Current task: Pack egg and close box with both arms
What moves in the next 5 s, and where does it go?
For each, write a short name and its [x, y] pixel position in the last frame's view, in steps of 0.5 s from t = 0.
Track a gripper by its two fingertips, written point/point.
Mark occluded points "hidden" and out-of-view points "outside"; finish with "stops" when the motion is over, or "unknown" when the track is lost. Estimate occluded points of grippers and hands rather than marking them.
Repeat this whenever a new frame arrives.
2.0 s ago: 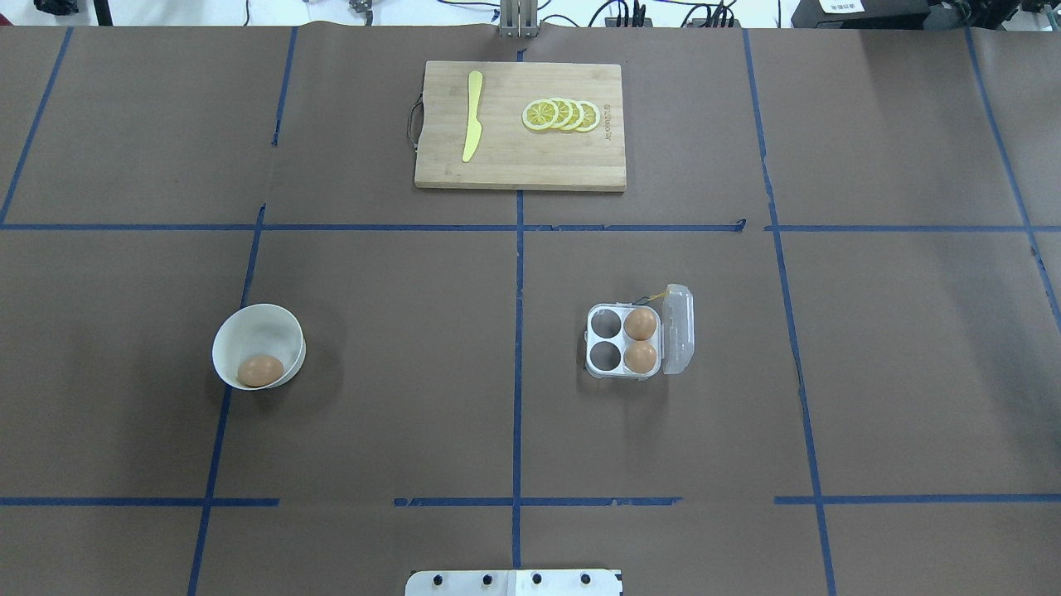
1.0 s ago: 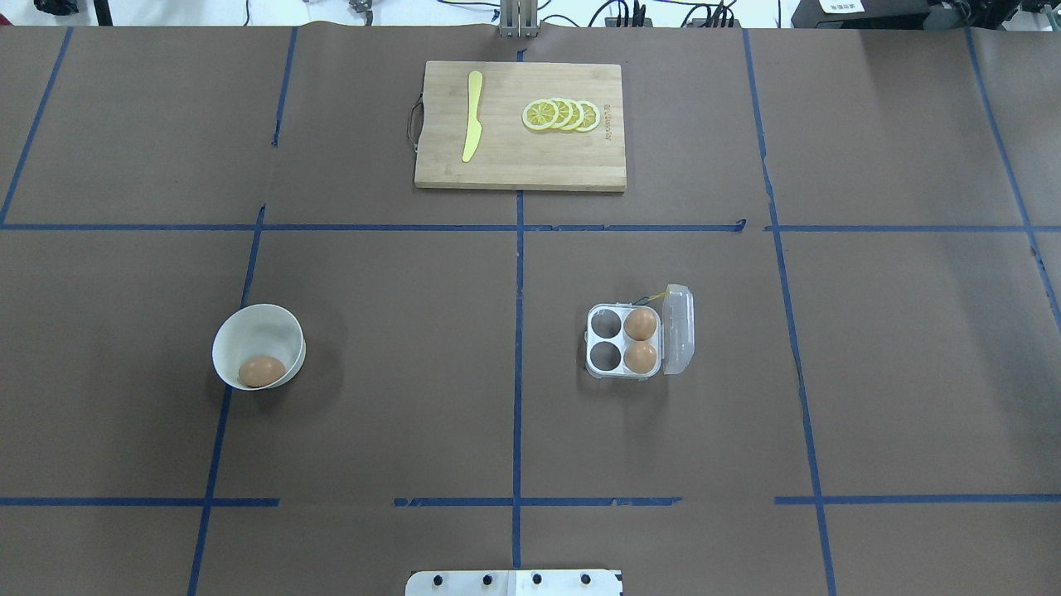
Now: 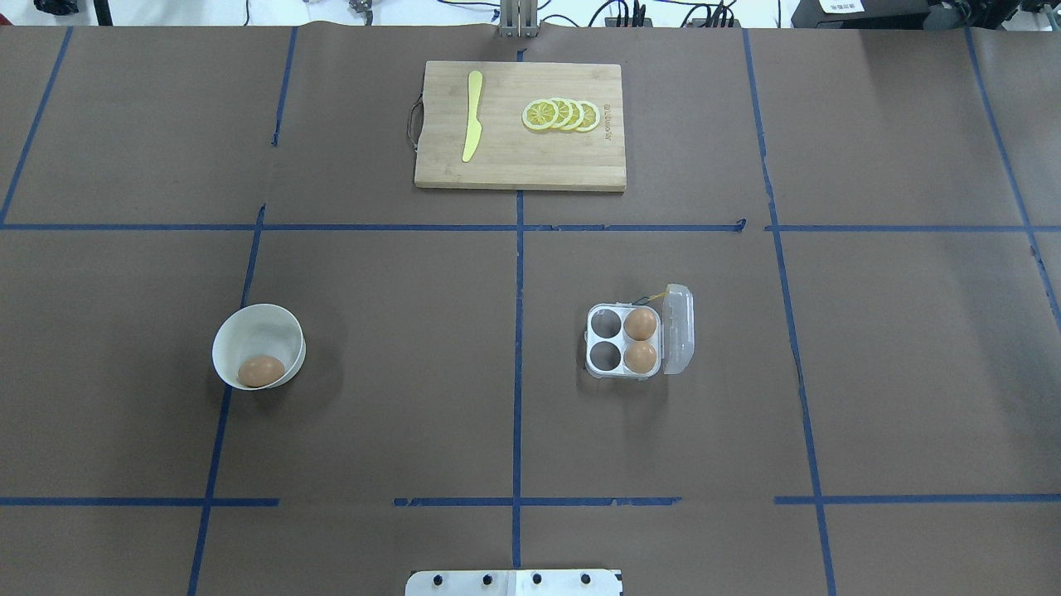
robot's left gripper: outside outside [65, 214]/[122, 217] [204, 284]/[269, 268] [247, 337]/[303, 299] [249, 362]/[292, 324] [238, 369]/[277, 334] [241, 368]/[280, 333] [242, 372]/[280, 339] [244, 376]/[281, 344] [245, 380]/[280, 349]

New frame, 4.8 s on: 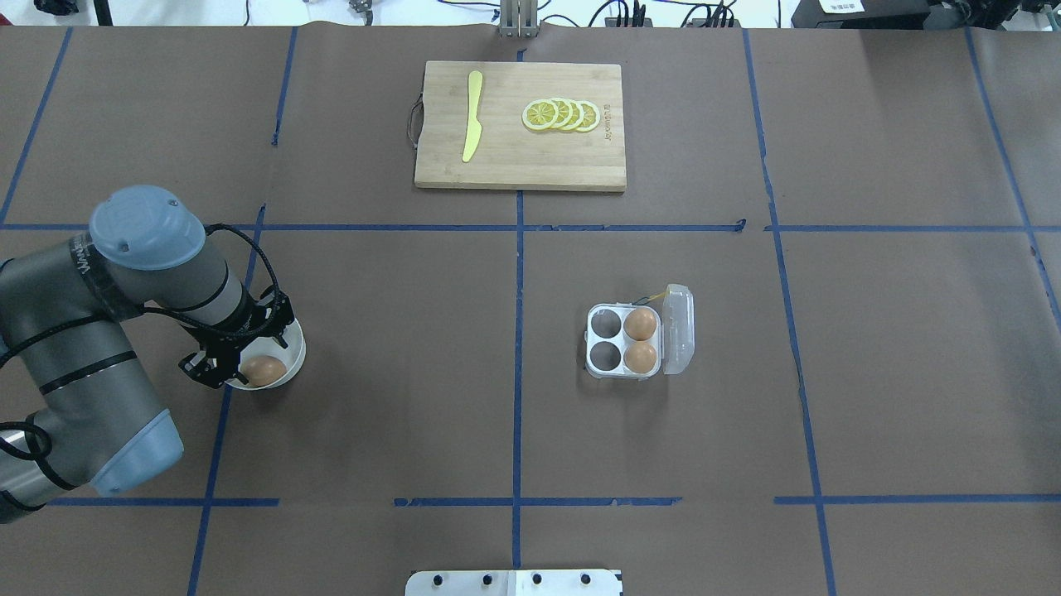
brown egg: [264, 371] [264, 372] [264, 373] [262, 372] [264, 354] [352, 304] [486, 296] [578, 332] [615, 348] [615, 350] [607, 356]
robot's left gripper: [244, 378]/[281, 346] [245, 383]/[281, 352] [251, 387]/[283, 360] [249, 392]/[277, 369] [245, 373]/[275, 350] [329, 315]/[360, 292] [479, 299]/[509, 282] [585, 348]/[617, 338] [608, 350]/[641, 341] [602, 349]/[638, 341] [590, 342]/[641, 330]

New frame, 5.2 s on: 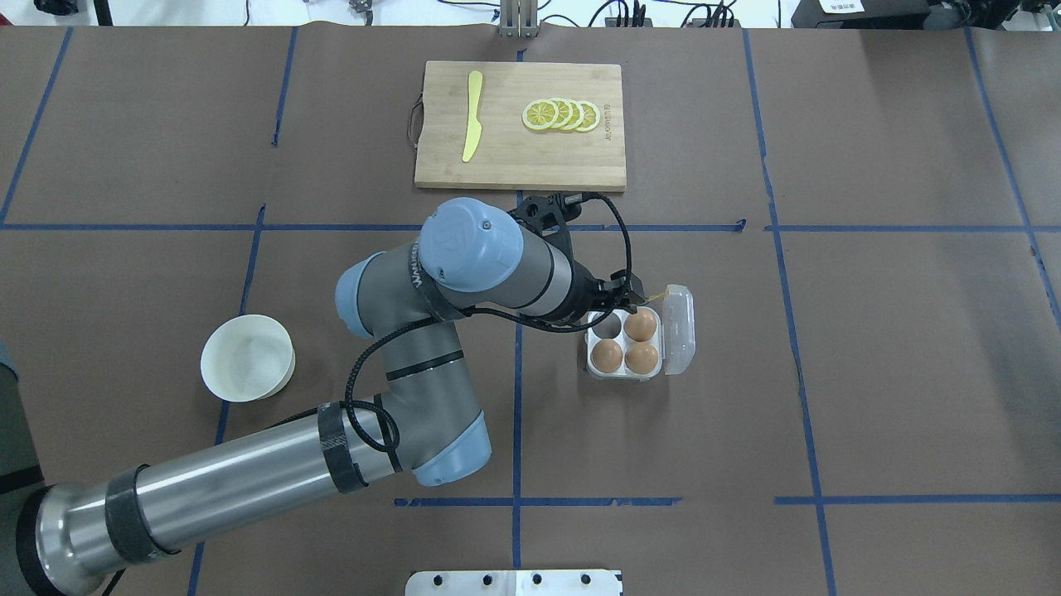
robot's left gripper: [578, 322]/[628, 310] [470, 261]/[520, 253] [297, 191]/[344, 196] [192, 162]/[237, 173] [173, 160]/[219, 171] [40, 150]/[86, 172] outside outside outside outside outside
robot's right gripper: outside [975, 224]/[1030, 231] [844, 255]/[897, 267] [623, 316]/[682, 332] [572, 286]/[636, 306] [718, 235]/[783, 249] [953, 188]/[1019, 189] outside outside outside outside

